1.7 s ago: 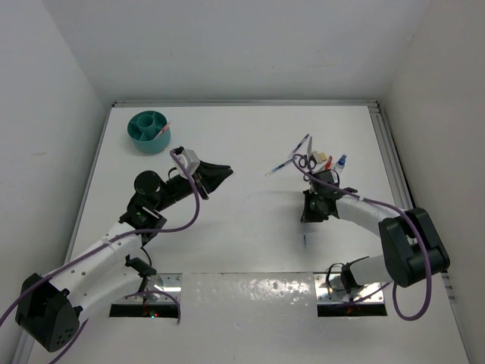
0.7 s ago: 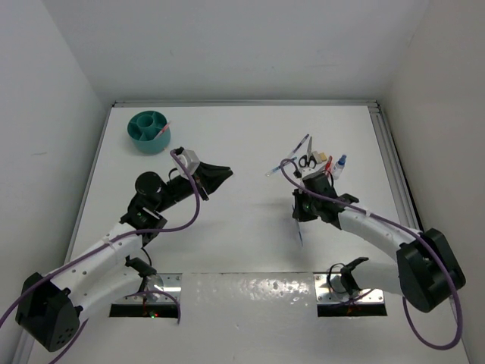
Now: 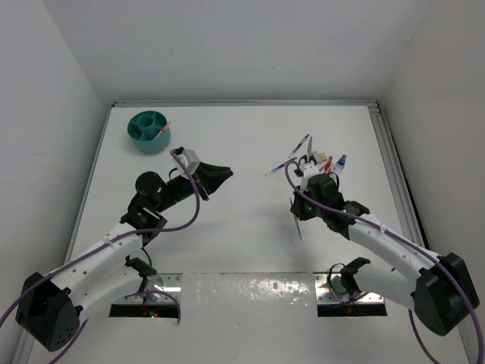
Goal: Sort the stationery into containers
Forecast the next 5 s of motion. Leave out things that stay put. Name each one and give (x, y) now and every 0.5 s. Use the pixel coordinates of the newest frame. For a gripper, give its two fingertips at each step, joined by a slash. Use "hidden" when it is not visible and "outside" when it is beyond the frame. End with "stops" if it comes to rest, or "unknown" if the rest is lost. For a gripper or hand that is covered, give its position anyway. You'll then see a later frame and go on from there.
light blue pen: (296, 219) (292, 216) (288, 213) (282, 210) (263, 205) (253, 202) (251, 199) (248, 194) (247, 189) (245, 185) (244, 186)
robot's left gripper: (230, 168)/(232, 170) (230, 169)/(232, 171) (231, 169)/(233, 171) (233, 170)/(234, 173) (235, 172)/(236, 174) (235, 172)/(236, 174) (235, 171)/(236, 174) (236, 172)/(238, 174) (236, 169)/(238, 171) (239, 166)/(241, 168) (241, 170)/(242, 173)
robot's right gripper: (292, 209)/(293, 208) (291, 206)/(292, 205) (287, 205)/(288, 205) (277, 201)/(279, 200) (256, 196)/(257, 194) (246, 195)/(247, 194) (245, 191)/(246, 189) (243, 186)/(244, 185) (241, 182)/(242, 181) stops

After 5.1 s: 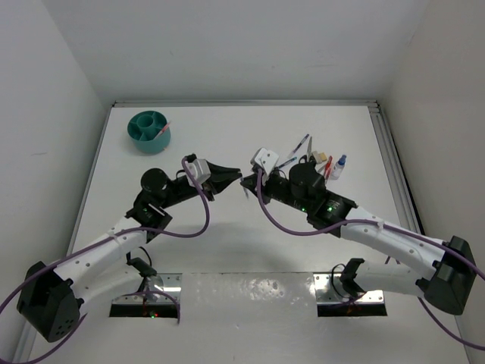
light blue pen: (244, 186) (242, 188) (241, 188) (241, 186) (235, 180) (235, 175) (233, 173) (232, 171) (233, 169) (243, 175) (255, 188)
robot's left gripper: (241, 171)/(242, 174) (240, 174)/(241, 177) (240, 174)/(241, 177) (240, 174)/(241, 177) (235, 176)/(243, 196) (234, 176)/(241, 195) (238, 179)/(239, 182) (238, 179)/(239, 182) (238, 178)/(240, 182) (234, 172)/(245, 197) (240, 187)/(243, 200)
robot's right gripper: (241, 180)/(242, 179) (239, 183)/(240, 181) (239, 183)/(240, 181) (239, 182)/(240, 181) (234, 175)/(235, 173) (235, 171)/(236, 169) (232, 173)/(233, 171) (226, 177)/(232, 169) (225, 173)/(229, 168) (236, 176)/(237, 175) (253, 189)/(253, 187)

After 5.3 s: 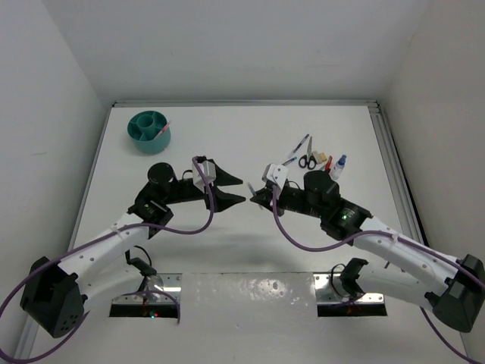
light blue pen: (255, 196) (250, 196) (232, 177) (211, 151) (173, 126) (155, 117) (156, 116) (160, 124) (161, 124) (161, 124) hidden
robot's left gripper: (243, 182)/(246, 198) (250, 182)/(253, 192) (252, 186)/(253, 189) (231, 160)/(234, 162) (154, 100)/(157, 101) (154, 115)/(158, 116) (153, 94)/(156, 96) (155, 111)/(158, 113) (156, 117)/(163, 121) (154, 108)/(166, 115) (187, 95)/(197, 101)
robot's right gripper: (251, 196)/(251, 195) (245, 198)/(245, 196) (244, 195)/(245, 193) (241, 195)/(257, 171) (249, 190)/(269, 168) (253, 185)/(273, 165) (250, 180)/(270, 160) (251, 181)/(271, 161) (252, 182)/(271, 161) (252, 182)/(272, 162) (294, 168)/(302, 166)

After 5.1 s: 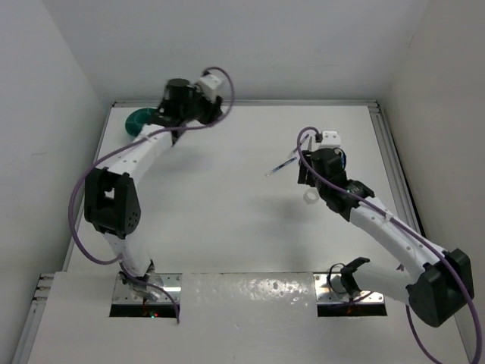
blue pen with clear cap: (281, 166) (281, 166) (281, 166) (281, 167) (275, 167) (265, 168) (255, 169) (250, 167) (253, 166) (252, 155) (247, 142)
robot's left gripper: (213, 106)/(223, 113) (264, 157)/(272, 167) (269, 168)/(276, 177) (272, 169)/(273, 171) (254, 165)/(255, 168) (246, 159)/(245, 162) (240, 161)/(239, 164) (240, 163)/(239, 166) (242, 150)/(237, 177) (231, 139)/(238, 147) (244, 137)/(250, 145)
robot's right gripper: (303, 169)/(321, 170) (321, 185)/(344, 190) (317, 188)/(340, 191) (317, 189)/(340, 190) (305, 189)/(326, 183) (291, 189)/(310, 176) (273, 186)/(286, 168) (259, 180)/(264, 173) (256, 177)/(257, 176) (258, 170)/(259, 169) (249, 158)/(251, 157)

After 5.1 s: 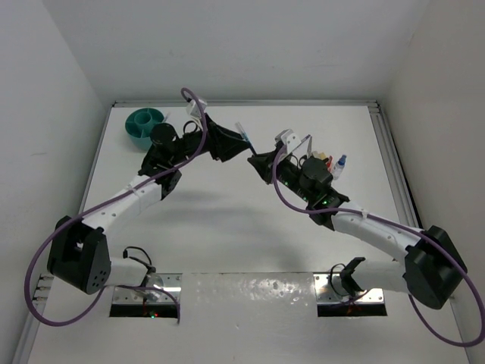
blue pen with clear cap: (246, 140) (244, 144) (167, 111) (156, 120) (156, 124) hidden (157, 124) (157, 124) (157, 124) (157, 124) hidden
dark purple pen: (299, 146) (299, 146) (299, 146) (299, 146) (299, 146) (299, 146) (299, 146) (299, 146) (299, 146) (297, 146) (256, 154)
robot's left gripper: (244, 137)/(250, 144) (249, 139)/(251, 141) (170, 93)/(174, 95) (153, 107)/(157, 108) (154, 113)/(157, 115) (147, 112)/(160, 119) (134, 87)/(154, 94) (135, 95)/(155, 100) (140, 97)/(159, 101) (145, 94)/(164, 100) (197, 139)/(197, 161)
robot's right gripper: (249, 157)/(251, 156) (244, 161)/(246, 160) (243, 170)/(263, 155) (250, 167)/(270, 156) (250, 164)/(270, 154) (254, 162)/(273, 153) (278, 118)/(293, 122) (291, 136)/(304, 142) (292, 144)/(301, 150) (295, 149)/(296, 149) (256, 153)/(257, 153)

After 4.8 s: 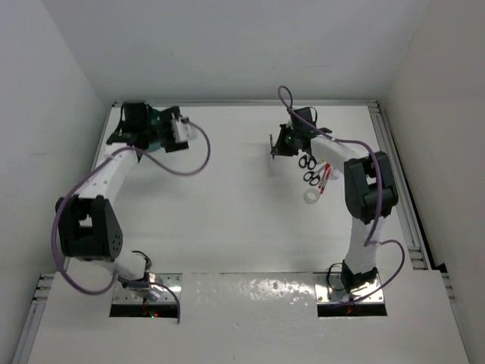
dark purple pen: (272, 149) (229, 164) (214, 165) (200, 154) (179, 131) (149, 105) (150, 110) (152, 115) (154, 118) stops
robot's left gripper: (181, 117)/(187, 139) (214, 149)/(211, 168) (221, 158)/(219, 169) (218, 164)/(218, 167) (179, 137)/(182, 140) (149, 102)/(152, 103) (152, 114)/(154, 115) (156, 123)/(158, 125) (155, 125)/(161, 129) (152, 120)/(162, 128) (140, 96)/(155, 108)
robot's right gripper: (273, 153)/(274, 153) (232, 169)/(233, 169) (220, 176)/(221, 175) (221, 167)/(228, 166) (253, 125)/(265, 123) (254, 125)/(266, 125) (253, 121)/(265, 121) (254, 120)/(266, 121) (254, 121)/(266, 121) (252, 124)/(264, 124) (282, 133)/(287, 133)

